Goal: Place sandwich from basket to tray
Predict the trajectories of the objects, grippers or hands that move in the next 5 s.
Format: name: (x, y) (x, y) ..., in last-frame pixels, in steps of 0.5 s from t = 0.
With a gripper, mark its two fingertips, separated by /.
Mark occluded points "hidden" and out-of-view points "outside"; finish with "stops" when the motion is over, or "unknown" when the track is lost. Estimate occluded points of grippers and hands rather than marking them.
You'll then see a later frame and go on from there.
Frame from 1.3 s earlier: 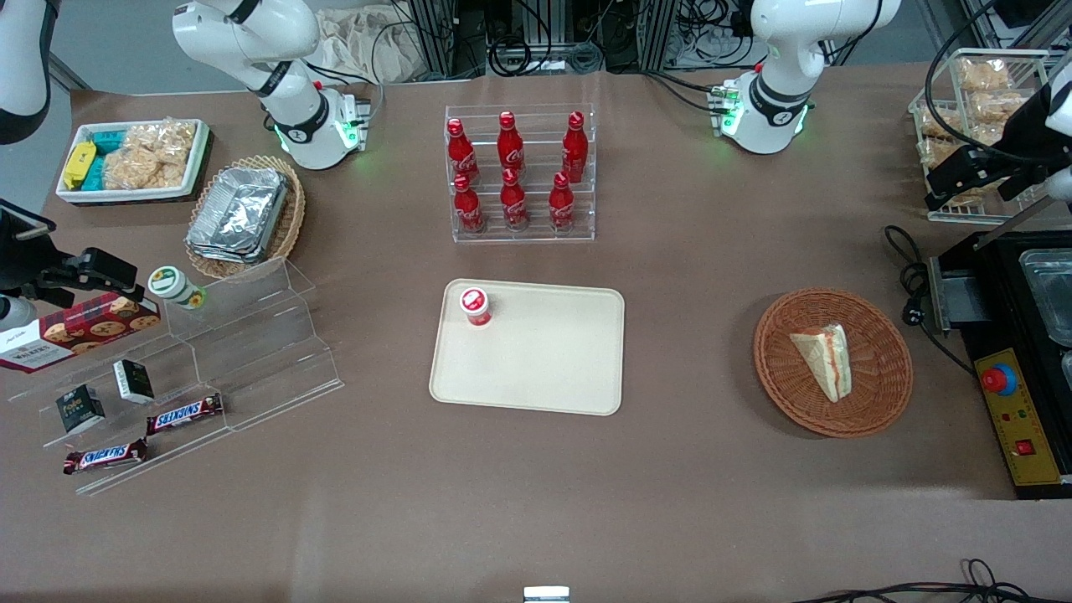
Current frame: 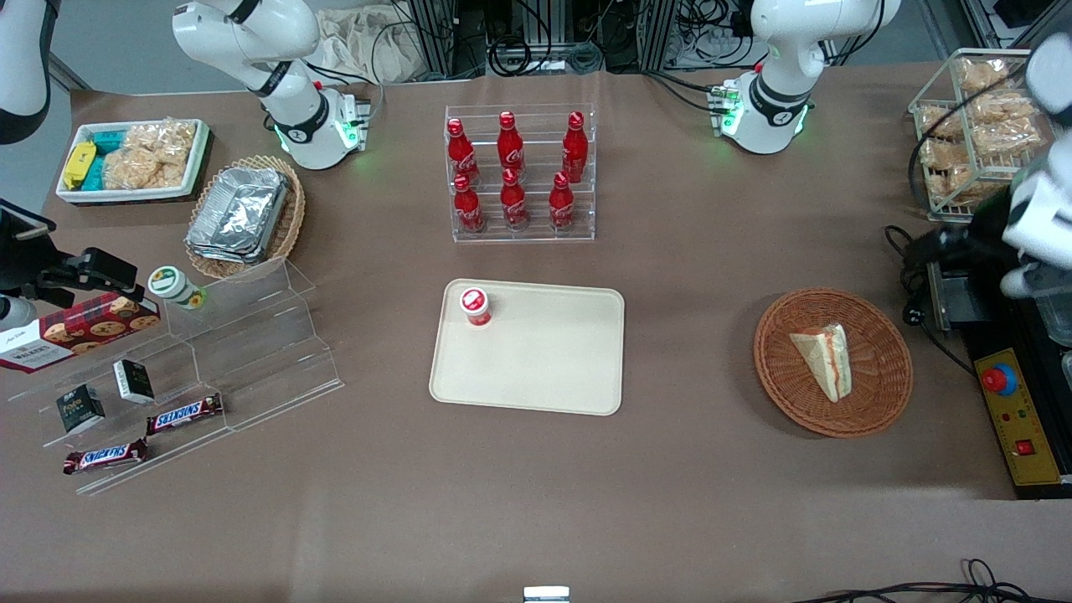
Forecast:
wrapped triangular sandwich: (826, 358) (826, 358) (826, 358) (847, 352) (850, 301) (739, 278) hidden hidden hidden hidden (583, 328)
gripper: (910, 281)/(969, 271) (842, 364)/(888, 349) (810, 366)/(849, 353) (835, 358)/(847, 354) (864, 299)/(874, 297) (724, 257)/(734, 253) (612, 297)/(619, 294) (582, 322)/(589, 319) (573, 331)/(596, 319) (563, 335)/(604, 310) (630, 300)/(676, 265)

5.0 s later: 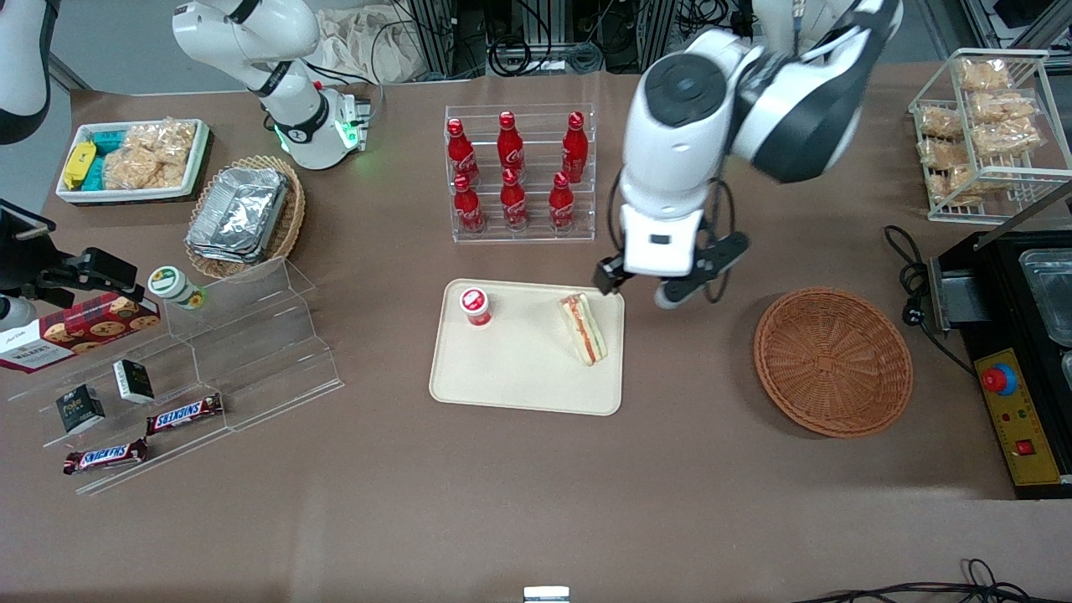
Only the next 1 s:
gripper: (622, 301)/(668, 266) (726, 312)/(774, 277) (845, 295)/(904, 271)

